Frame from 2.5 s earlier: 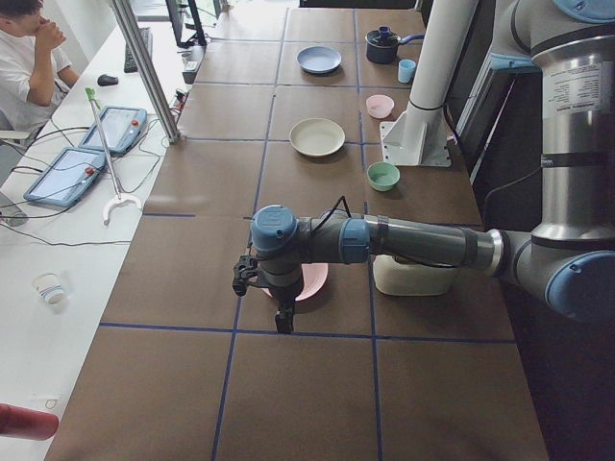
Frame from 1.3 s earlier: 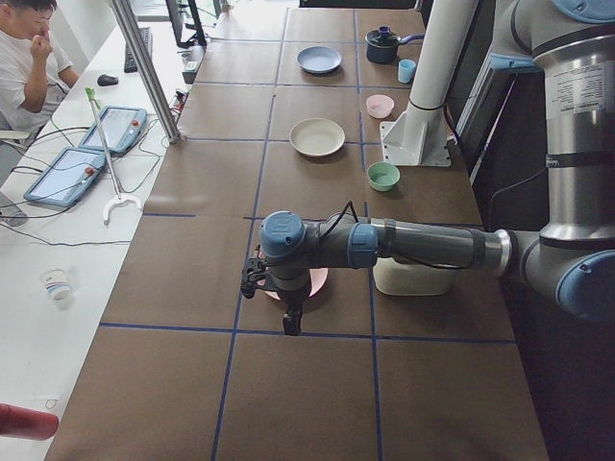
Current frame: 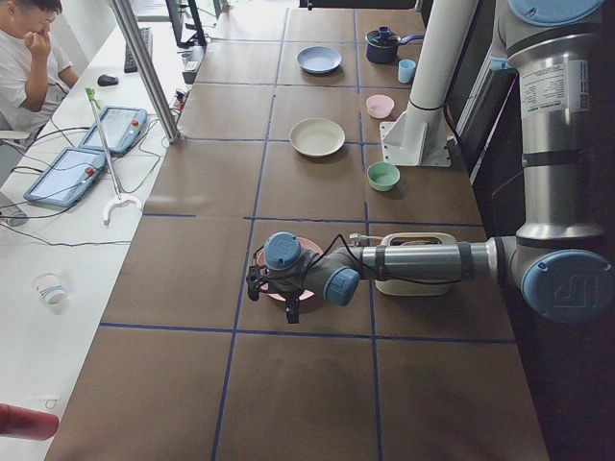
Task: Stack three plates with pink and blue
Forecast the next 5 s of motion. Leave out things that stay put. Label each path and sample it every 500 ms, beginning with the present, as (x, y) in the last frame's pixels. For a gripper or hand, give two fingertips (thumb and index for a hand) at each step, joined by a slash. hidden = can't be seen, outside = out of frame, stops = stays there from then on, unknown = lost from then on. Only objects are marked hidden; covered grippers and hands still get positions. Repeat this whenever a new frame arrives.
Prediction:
pink plate: (291, 269) (291, 269) (292, 254) (296, 203) (300, 153) (307, 140) (314, 139) stops
hand on the left: (38, 35)/(45, 32) (39, 35)/(46, 32) (39, 35)/(46, 32) (39, 35)/(46, 32) (39, 35)/(46, 32) (39, 35)/(46, 32) (39, 35)/(46, 32) (37, 35)/(44, 33) (35, 36)/(42, 35) (43, 46)/(51, 48) (58, 60)/(66, 64)
hand on the right: (71, 82)/(78, 85) (71, 82)/(78, 85) (71, 82)/(78, 85) (71, 82)/(78, 85) (71, 82)/(78, 85) (71, 82)/(78, 85) (71, 82)/(78, 85) (71, 82)/(78, 85) (71, 82)/(78, 85) (65, 73)/(68, 73) (52, 55)/(50, 48)
robot's left gripper: (296, 317)/(296, 287) (294, 310)/(292, 284) (293, 307)/(292, 291) (283, 267)/(283, 265) (291, 183)/(291, 182) (319, 154)/(319, 153) (321, 152)/(322, 140) (306, 150)/(308, 127) (285, 166)/(287, 144) stops
robot's right gripper: (310, 12)/(308, 5) (310, 12)/(309, 6) (310, 12)/(309, 6) (311, 13)/(309, 7) (311, 13)/(309, 7) (311, 13)/(309, 8) (311, 13)/(309, 8) (310, 23)/(310, 17) (312, 34)/(312, 28) (315, 42)/(315, 35) (314, 49)/(314, 42)

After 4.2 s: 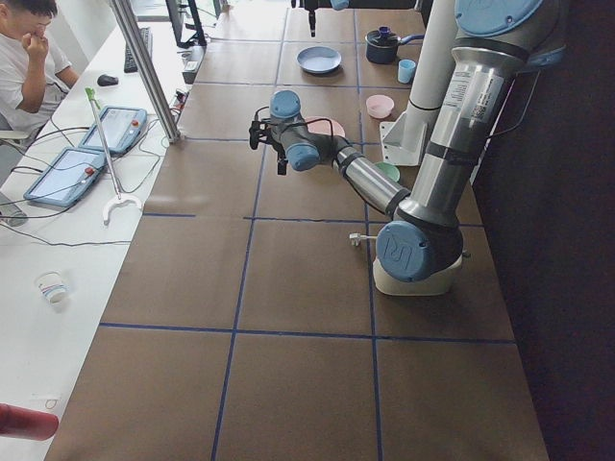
blue plate: (319, 60) (319, 60) (319, 60) (318, 60) (310, 65) (302, 69) (306, 90) (312, 114) (315, 129) stops
hand on the left: (34, 37)/(41, 36) (51, 54)/(60, 59) (64, 64)/(71, 67) (71, 71)/(77, 75) (70, 72)/(77, 75) (69, 72)/(78, 75) (69, 70)/(77, 74) (68, 68)/(76, 72) (68, 68)/(75, 72) (69, 70)/(76, 76) (69, 73)/(77, 79)
hand on the right: (71, 82)/(78, 85) (59, 66)/(58, 60) (45, 45)/(42, 35) (41, 40)/(39, 31) (46, 46)/(43, 39) (51, 53)/(47, 46) (57, 58)/(57, 54) (63, 62)/(68, 61) (67, 66)/(76, 67) (70, 69)/(78, 70) (72, 72)/(81, 73)
robot's left gripper: (283, 173)/(285, 150) (284, 172)/(286, 149) (285, 170)/(287, 146) (285, 170)/(287, 147) (285, 169)/(287, 146) (284, 166)/(286, 142) (282, 165)/(284, 141) (282, 165)/(284, 141) (283, 165)/(284, 141) (280, 181)/(281, 156) (250, 234)/(261, 209)
robot's right gripper: (314, 38)/(314, 32) (315, 45)/(314, 38) (314, 50)/(315, 45) (315, 53)/(316, 49) (316, 51)/(316, 51) (306, 57)/(306, 57) (311, 98)/(312, 98) (319, 114)/(320, 114) (319, 114)/(320, 113) (310, 88)/(316, 86) (296, 56)/(300, 51)

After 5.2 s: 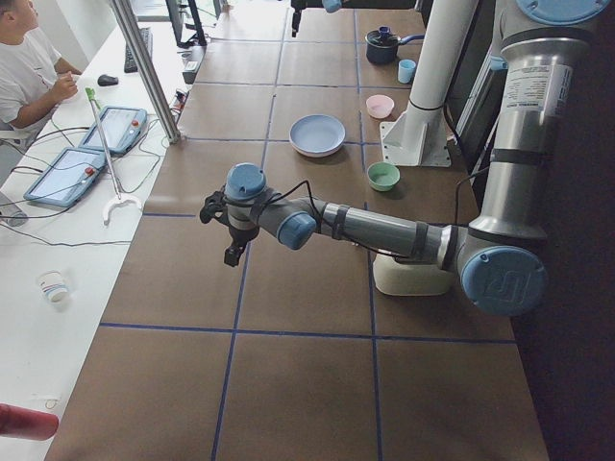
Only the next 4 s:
hand on the left: (69, 74)/(77, 81) (71, 77)/(78, 83) (72, 80)/(79, 85) (72, 81)/(79, 86) (72, 83)/(79, 87) (73, 85)/(80, 89) stops
robot's left gripper: (236, 264)/(252, 239) (235, 305)/(253, 277) (248, 312)/(262, 281) (254, 315)/(266, 282) (268, 331)/(278, 297) (280, 337)/(286, 303) (278, 336)/(282, 302) stops
robot's right gripper: (294, 38)/(297, 34) (301, 13)/(300, 6) (307, 5)/outside (313, 9)/(310, 2) stops

